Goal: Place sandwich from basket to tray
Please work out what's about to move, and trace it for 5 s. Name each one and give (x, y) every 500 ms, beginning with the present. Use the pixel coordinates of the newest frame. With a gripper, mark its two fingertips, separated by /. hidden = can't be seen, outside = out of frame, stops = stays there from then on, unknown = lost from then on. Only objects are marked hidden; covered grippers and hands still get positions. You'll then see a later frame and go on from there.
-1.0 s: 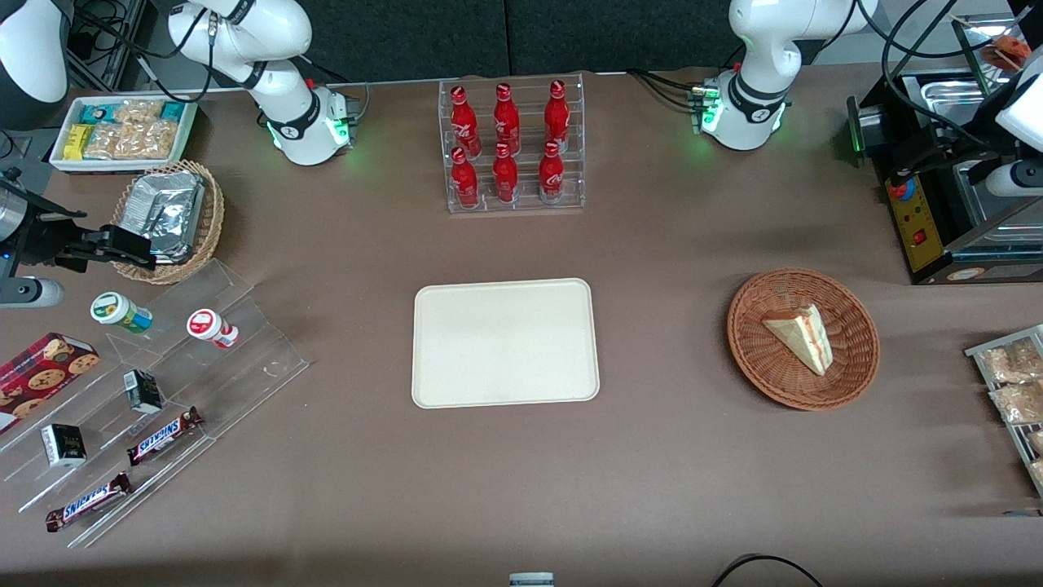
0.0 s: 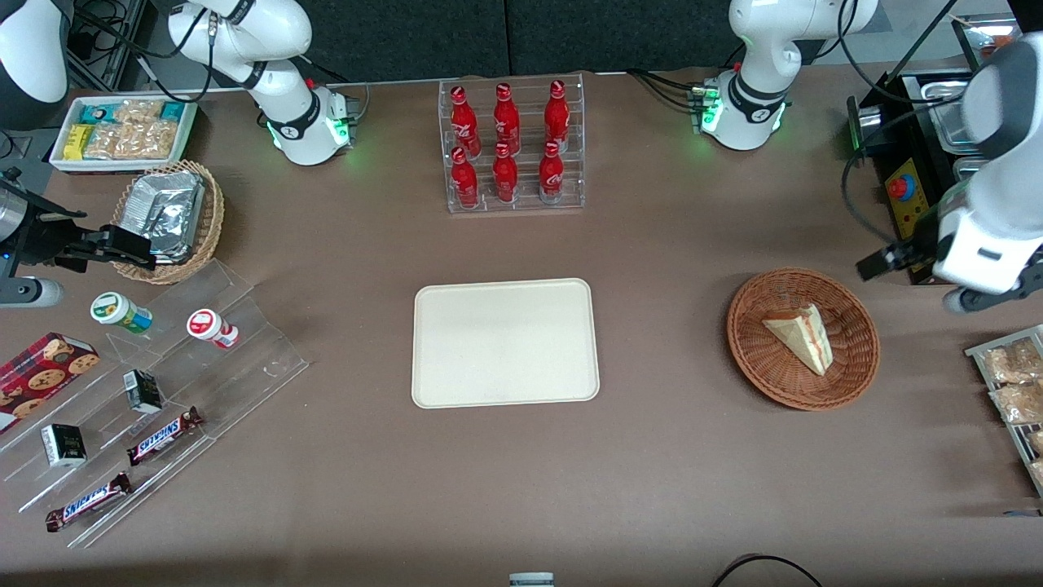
triangular sandwich: (802, 336) (802, 336) (802, 336) (802, 336) (802, 338) (802, 340) (765, 338) (712, 334) (653, 334) (580, 344) (549, 349)
gripper: (865, 273)/(922, 251) (821, 314)/(856, 282) (797, 319)/(826, 289) (789, 321)/(818, 292) (794, 329)/(823, 302) (793, 331)/(812, 313) (801, 331)/(807, 325) (748, 310)/(757, 305) (636, 301)/(644, 299) (565, 318)/(573, 317) (543, 330)/(550, 329)

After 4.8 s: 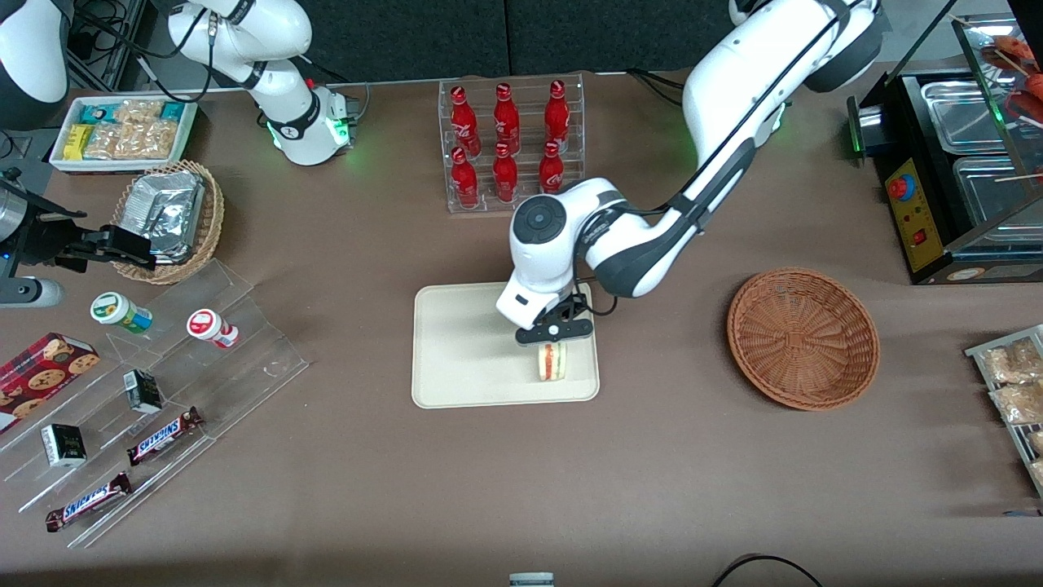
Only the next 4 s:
gripper: (548, 326)/(556, 325) (540, 330)/(547, 329) (532, 330)/(540, 329) (519, 335)/(555, 328) (545, 346)/(593, 326) (664, 325)/(718, 294) (791, 285)/(857, 259) (877, 239)/(950, 225) (913, 197)/(982, 191)

